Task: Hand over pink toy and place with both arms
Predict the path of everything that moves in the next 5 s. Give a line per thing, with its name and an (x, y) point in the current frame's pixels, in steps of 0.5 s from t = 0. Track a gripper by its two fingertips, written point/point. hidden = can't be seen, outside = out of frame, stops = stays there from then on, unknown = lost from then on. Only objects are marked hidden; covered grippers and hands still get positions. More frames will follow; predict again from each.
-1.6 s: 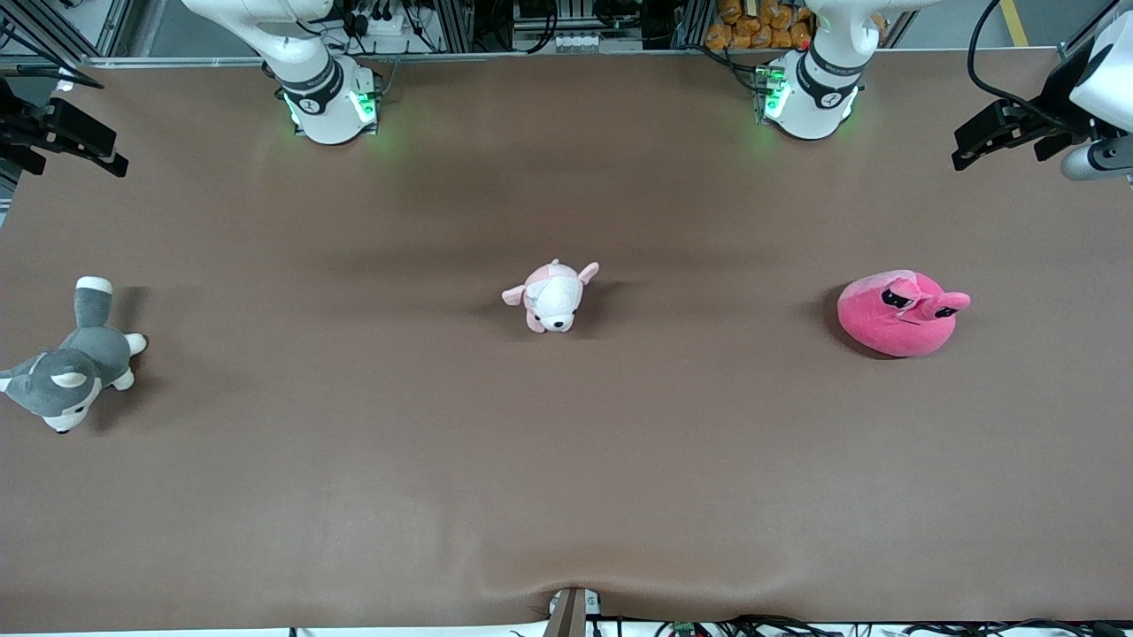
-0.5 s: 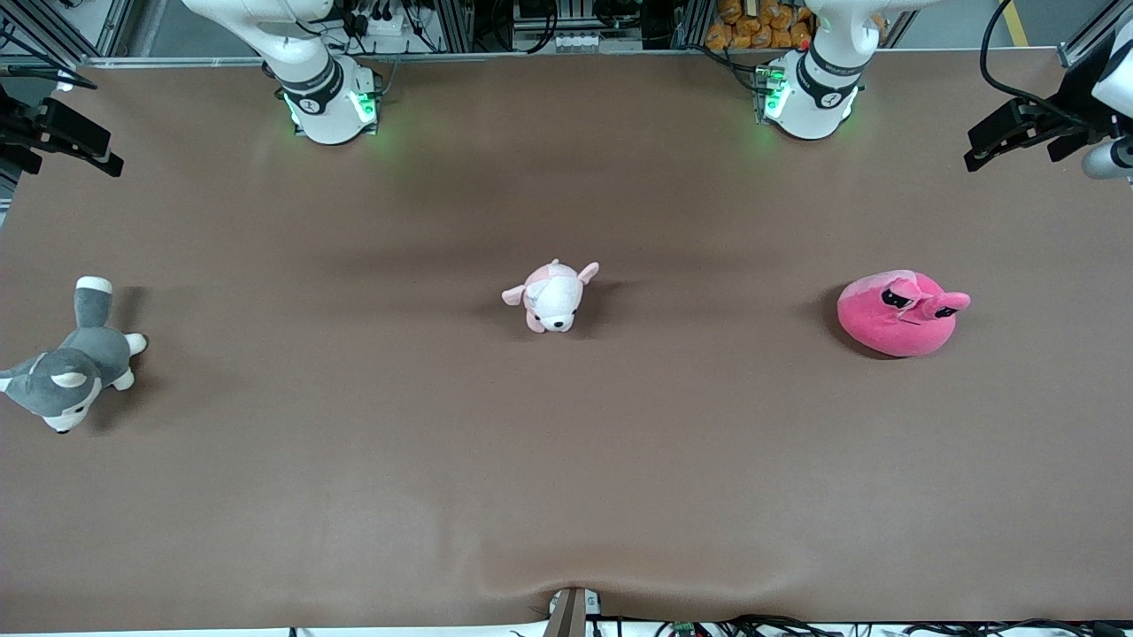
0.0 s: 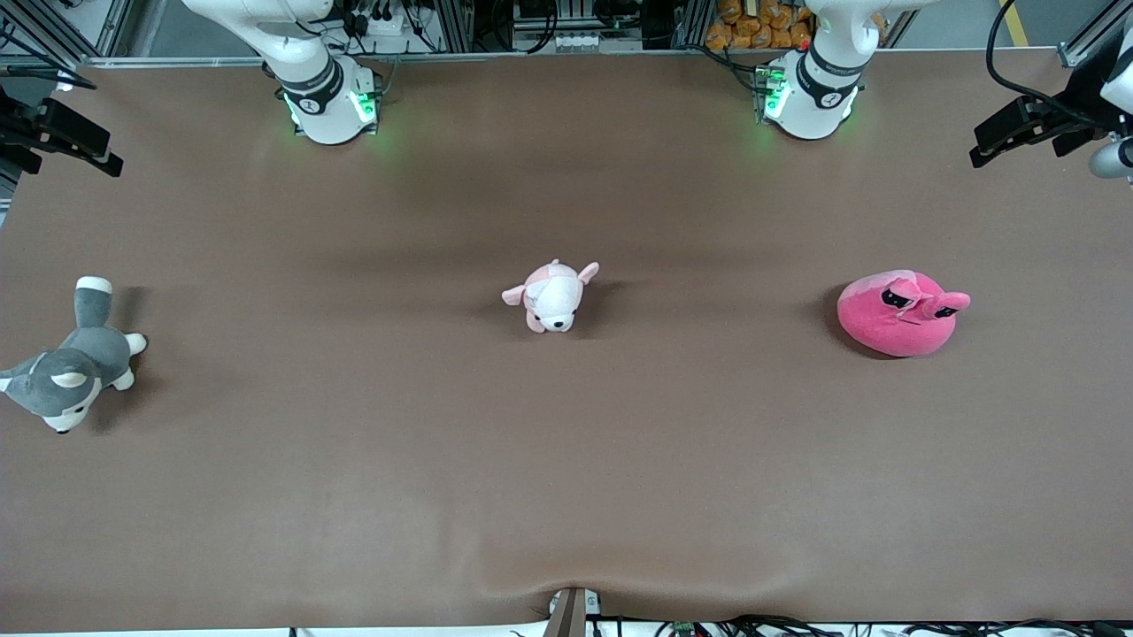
right gripper: (970, 154)/(975, 168) (968, 161)/(973, 175) (966, 167)/(971, 182) (971, 193)/(978, 206) (985, 230)/(985, 256) (987, 236)/(967, 292) (978, 267)/(965, 319) (961, 279)/(954, 323) (945, 292)/(943, 325) (941, 304)/(939, 311) (928, 289)/(927, 297)

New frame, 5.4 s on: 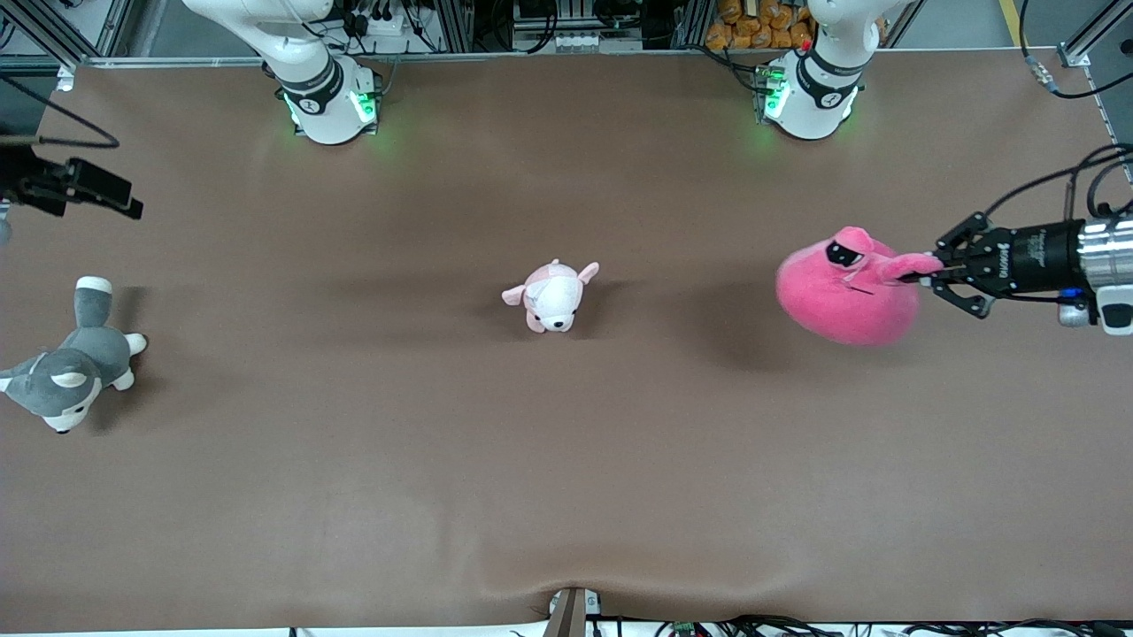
bright pink plush toy: (852, 288) (755, 285) (659, 281) (597, 268) (555, 250) (550, 254) (547, 259) (475, 297) (380, 308) (297, 354) (276, 347)
left gripper: (138, 218)/(142, 205) (222, 244)/(215, 211) (307, 270)/(289, 217) (400, 289)/(391, 221) (497, 303)/(509, 223) (511, 281)/(520, 236) (510, 262)/(515, 247) (463, 276)/(468, 263) (352, 303)/(355, 288) (256, 354)/(256, 340) (238, 353)/(238, 340)
right gripper: (914, 271)/(914, 280) (815, 256)/(816, 268) (716, 242)/(718, 257) (646, 223)/(647, 238) (590, 201)/(592, 215) (574, 204)/(577, 217) (568, 209)/(571, 222) (588, 216)/(609, 272) (728, 232)/(734, 294) (840, 280)/(850, 297) (893, 273)/(902, 286)

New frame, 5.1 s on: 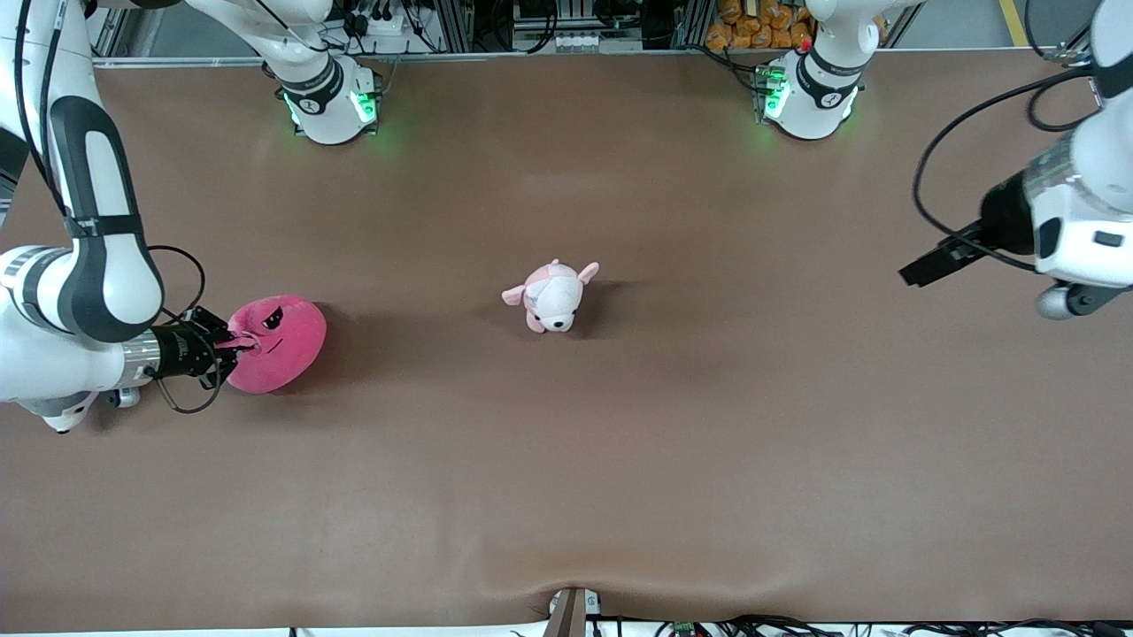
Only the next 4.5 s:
left gripper: (237, 352)/(237, 340) (231, 358)/(230, 344) (235, 360)/(232, 332) (228, 357)/(217, 308) (220, 340)/(197, 281) (197, 232)/(199, 212) (166, 197)/(169, 181) (166, 189)/(169, 174) (172, 185)/(176, 170) (177, 180)/(182, 166)
right gripper: (899, 271)/(908, 285) (923, 256)/(932, 270) (943, 223)/(950, 238) (959, 201)/(966, 215) (987, 178)/(992, 192) (983, 169)/(989, 183) (965, 170)/(970, 184) (957, 169)/(962, 183) (952, 169)/(957, 183) (947, 168)/(952, 182)

